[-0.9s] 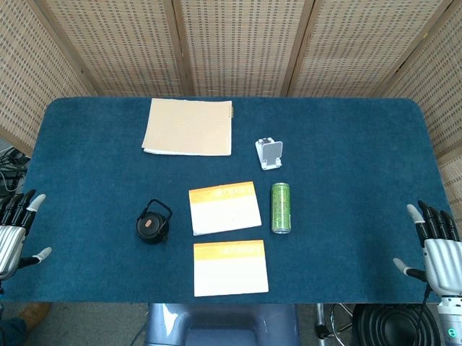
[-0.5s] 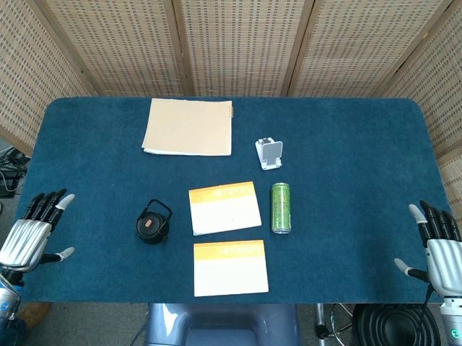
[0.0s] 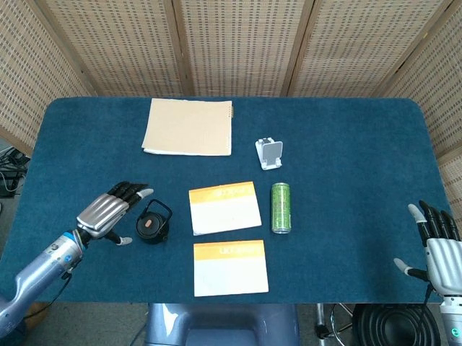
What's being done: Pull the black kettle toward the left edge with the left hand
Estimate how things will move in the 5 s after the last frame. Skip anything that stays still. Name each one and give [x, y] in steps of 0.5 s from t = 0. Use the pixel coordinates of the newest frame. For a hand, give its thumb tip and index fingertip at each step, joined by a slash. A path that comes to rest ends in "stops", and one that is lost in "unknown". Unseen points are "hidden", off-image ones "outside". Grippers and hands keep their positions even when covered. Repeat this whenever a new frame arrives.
black kettle: [153, 223] [153, 223] [150, 229] [148, 232] [146, 235] stops
left robot hand: [131, 240]/[152, 191] [155, 241]/[178, 199] [156, 242]/[175, 209] [144, 250]/[164, 217] [129, 265]/[151, 231] [120, 276]/[143, 244] [119, 278]/[140, 249] [118, 282]/[139, 252] [120, 283]/[139, 253] [123, 280]/[140, 257] [117, 277]/[126, 260]

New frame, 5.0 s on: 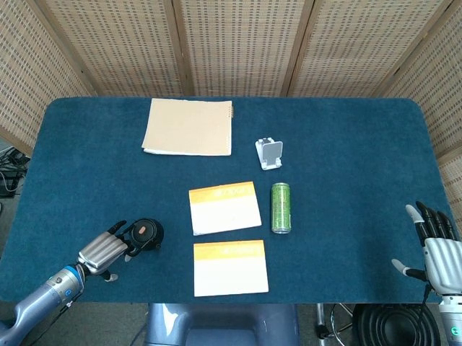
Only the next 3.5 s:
black kettle: [144, 236] [139, 240] [132, 247] [119, 252] [118, 254] [116, 248] [116, 239] [119, 225]
left robot hand: [117, 277]/[126, 260] [117, 273]/[118, 261] [123, 270]/[112, 259] [134, 265]/[106, 256] [122, 243]/[103, 256] [117, 236]/[100, 253] [118, 221]/[104, 238] [126, 206]/[111, 222]

